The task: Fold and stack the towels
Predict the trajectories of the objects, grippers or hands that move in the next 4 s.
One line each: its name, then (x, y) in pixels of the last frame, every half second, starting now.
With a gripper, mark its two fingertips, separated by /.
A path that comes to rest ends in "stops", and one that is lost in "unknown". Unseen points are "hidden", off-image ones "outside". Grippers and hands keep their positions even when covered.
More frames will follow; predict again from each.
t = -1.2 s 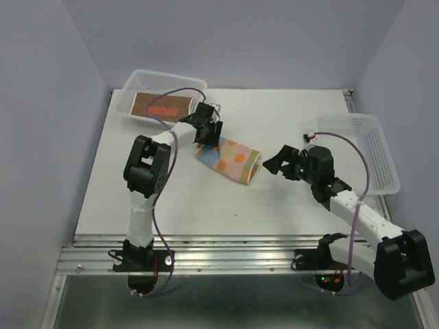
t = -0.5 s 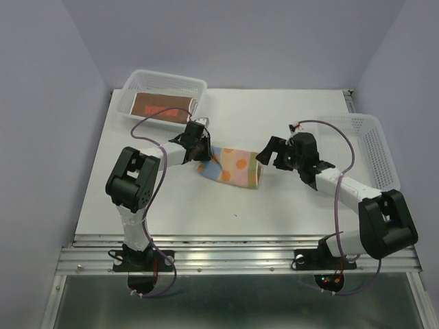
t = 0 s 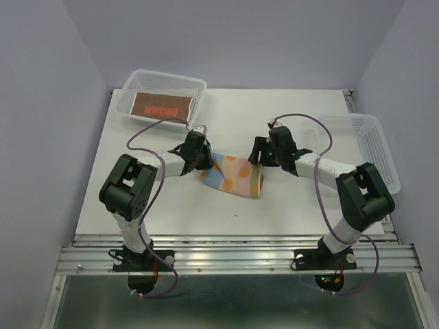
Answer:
folded pastel towel with orange dots: (233, 175) (233, 175) (232, 176) (232, 177) (230, 160) (212, 130) (194, 112) (180, 105) (171, 101)
robot's left gripper: (210, 165)/(213, 164) (210, 165)/(213, 165) (209, 166)/(212, 166) (208, 168)/(211, 167) (211, 132)/(214, 132) (195, 97)/(198, 98) (170, 85)/(174, 86) (149, 74)/(152, 75) (129, 84)/(150, 85)
robot's right gripper: (248, 159)/(262, 160) (254, 165)/(263, 166) (265, 166)/(265, 166) (253, 158)/(274, 161) (276, 149)/(297, 156) (284, 148)/(305, 156) (284, 149)/(306, 158) (284, 150)/(306, 158) (282, 153)/(304, 161)

